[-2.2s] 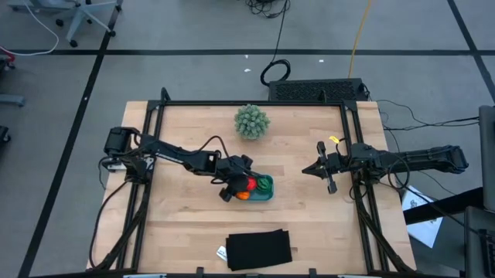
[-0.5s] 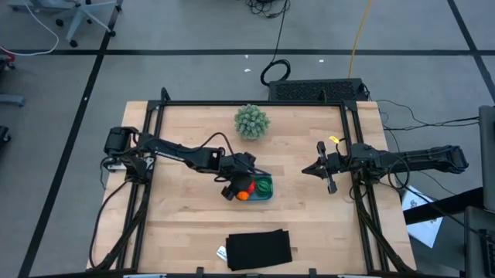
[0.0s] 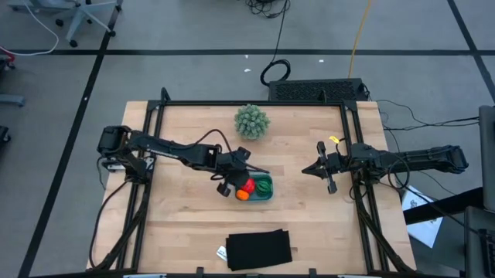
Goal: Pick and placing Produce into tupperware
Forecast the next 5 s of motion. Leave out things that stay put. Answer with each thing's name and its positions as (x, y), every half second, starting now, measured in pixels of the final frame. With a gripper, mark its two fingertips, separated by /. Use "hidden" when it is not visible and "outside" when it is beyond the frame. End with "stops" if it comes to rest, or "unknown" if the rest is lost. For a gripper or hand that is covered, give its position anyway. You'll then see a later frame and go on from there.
robot's left gripper: (250, 174)/(247, 179) (234, 161)/(234, 161) (221, 142)/(221, 142) (203, 146)/(203, 146) (193, 144)/(193, 144) (193, 150)/(193, 150) (189, 150)/(189, 150) (189, 158)/(189, 158) stops
robot's right gripper: (302, 171)/(302, 171) (303, 169)/(303, 169) (305, 167)/(305, 167) (309, 165)/(309, 165) (309, 165)/(309, 165) (313, 164)/(313, 164) (316, 164)/(316, 164) stops

